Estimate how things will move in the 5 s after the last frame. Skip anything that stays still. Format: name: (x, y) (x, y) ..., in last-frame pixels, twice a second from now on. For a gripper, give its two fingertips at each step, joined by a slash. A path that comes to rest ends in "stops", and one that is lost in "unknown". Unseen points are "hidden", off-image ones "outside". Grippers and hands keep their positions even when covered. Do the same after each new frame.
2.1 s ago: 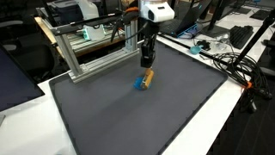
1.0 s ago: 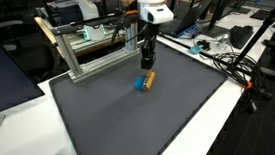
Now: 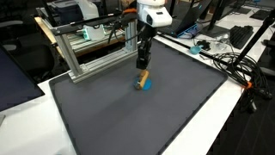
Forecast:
wooden roller with handle: (142, 78) (141, 78) (140, 78) (140, 78) (139, 78) (139, 78) (138, 77) (137, 77) (132, 77) (130, 75) (132, 66)
gripper: (142, 64)/(145, 59) (141, 64)/(144, 58) (141, 64)/(144, 58) (141, 64)/(144, 58) (141, 63)/(144, 58) (141, 63)/(143, 58) (140, 63)/(143, 58) (140, 63)/(142, 58) (138, 63)/(140, 58) (132, 63)/(136, 58) (131, 50)/(135, 46)

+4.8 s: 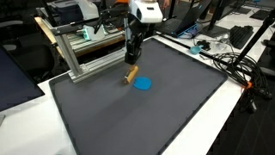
wooden roller with handle: (131, 72) (132, 57) (129, 51) (126, 46) (123, 41) (122, 38) (122, 35) (119, 34) (119, 33) stops
gripper: (131, 58)/(135, 53) (129, 38)/(135, 35) (123, 22)/(129, 21) (119, 19)/(126, 18) (119, 20)/(126, 19) (118, 20)/(124, 18) (118, 14)/(124, 13) (114, 16)/(121, 14) (113, 15)/(120, 13) (110, 13)/(119, 11) (107, 9)/(122, 7)

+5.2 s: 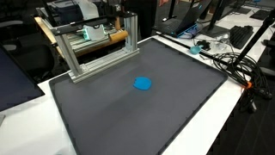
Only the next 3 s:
gripper: (108, 8)/(122, 6) (110, 3)/(124, 2) outside (129, 4)/(142, 4) (139, 14)/(152, 13) (141, 21)/(156, 20) (142, 22)/(157, 21)

